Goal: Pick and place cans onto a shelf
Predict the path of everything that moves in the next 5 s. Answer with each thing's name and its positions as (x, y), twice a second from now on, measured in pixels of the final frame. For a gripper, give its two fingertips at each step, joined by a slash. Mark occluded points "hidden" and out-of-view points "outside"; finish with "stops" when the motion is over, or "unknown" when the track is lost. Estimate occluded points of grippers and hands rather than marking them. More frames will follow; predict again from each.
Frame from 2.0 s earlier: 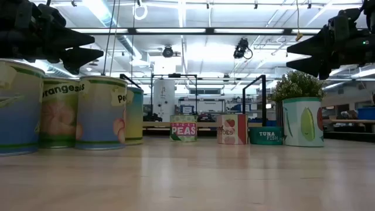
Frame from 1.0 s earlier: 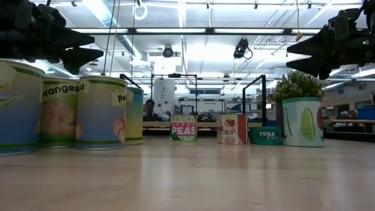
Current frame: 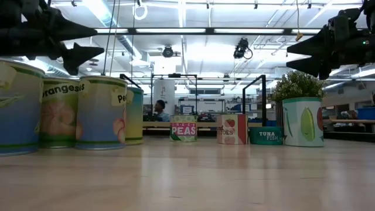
green oranges can: (60, 113) (60, 113) (60, 113) (60, 113) (60, 113) (60, 113) (60, 113) (60, 113) (61, 113) (67, 113) (80, 113)
blue and yellow peaches can: (101, 113) (101, 113) (101, 113) (101, 113) (101, 113) (101, 113) (101, 113) (101, 113) (102, 113) (103, 113) (111, 112)
robot's left gripper: (104, 52)/(97, 35) (102, 41)/(91, 21) (90, 12)/outside (64, 34)/(41, 8) (32, 51)/(13, 23) outside (13, 85)/outside (39, 85)/(25, 80) (55, 97)/(38, 93) (65, 100)/(57, 94) (78, 98)/(69, 88)

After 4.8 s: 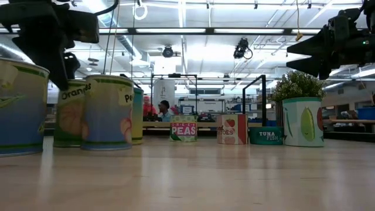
green oranges can: (74, 113) (89, 114) (92, 114) stops
blue and yellow peaches can: (108, 112) (116, 112) stops
teal and yellow can: (126, 116) (134, 116) (137, 117) stops
robot's left gripper: (75, 98)/(68, 90) (89, 95)/(81, 87) (86, 97)/(78, 88) (83, 97)/(80, 87) (85, 96)/(85, 83) (80, 98)/(82, 86) (75, 99)/(76, 84) (72, 100)/(73, 83) (81, 98)/(78, 86) (74, 100)/(67, 85) (76, 120)/(65, 116)

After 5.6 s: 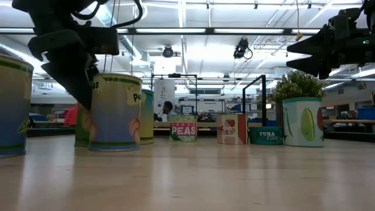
green oranges can: (94, 114) (95, 99) (95, 85) (95, 70) (132, 79) (170, 88) (168, 104) stops
robot's left gripper: (101, 112)/(94, 108) (104, 111)/(99, 105) (101, 109)/(97, 104) (101, 68)/(98, 63) (143, 67)/(146, 63) (169, 86)/(172, 84) (167, 104)/(170, 103) (164, 103)/(165, 106) (159, 92)/(159, 95) (164, 82)/(165, 82) (178, 82)/(185, 86)

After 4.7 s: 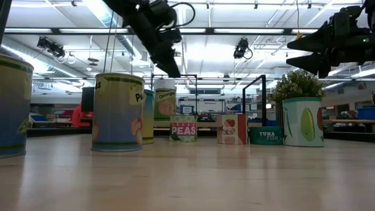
green oranges can: (165, 105) (165, 105) (160, 105) (159, 105) (159, 105) (159, 105) (157, 105) (153, 105) stops
robot's left gripper: (176, 77)/(180, 76) (175, 87)/(182, 93) (165, 91)/(171, 98) (170, 89)/(177, 95) (169, 80)/(177, 91) (169, 83)/(179, 91) (163, 87)/(172, 97) (159, 89)/(167, 99) (162, 86)/(161, 96) (152, 89)/(150, 102) (152, 89)/(152, 102)

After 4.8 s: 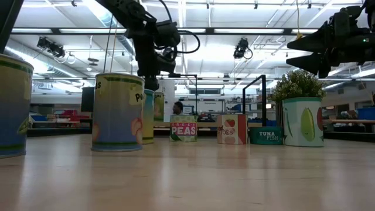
blue and yellow can with green produce picture: (1, 106) (1, 106) (1, 106) (1, 106) (1, 106) (1, 106) (1, 106) (1, 106) (1, 106) (6, 105) (16, 101)
robot's left gripper: (153, 89)/(153, 102) (152, 89)/(152, 102) (152, 90)/(152, 101) (153, 90)/(153, 101) (158, 86)/(156, 95) (127, 70)/(119, 55) (61, 57)/(40, 35) outside outside outside (17, 106)/outside

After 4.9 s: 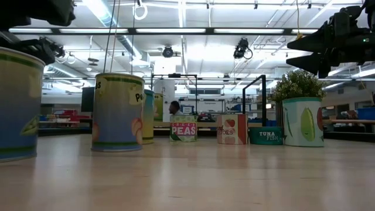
blue and yellow can with green produce picture: (7, 104) (54, 89) (101, 75) (139, 65) (144, 76) (149, 87) (153, 96) (154, 93) (155, 90) (156, 80) (155, 85)
robot's left gripper: (15, 106)/outside (29, 99)/outside (102, 45)/(90, 36) (143, 61)/(143, 60) (154, 79)/(159, 76) (150, 94)/(155, 92) (148, 95)/(158, 91) (147, 98)/(157, 95) (150, 89)/(157, 85) (151, 77)/(159, 73) (150, 85)/(160, 80)

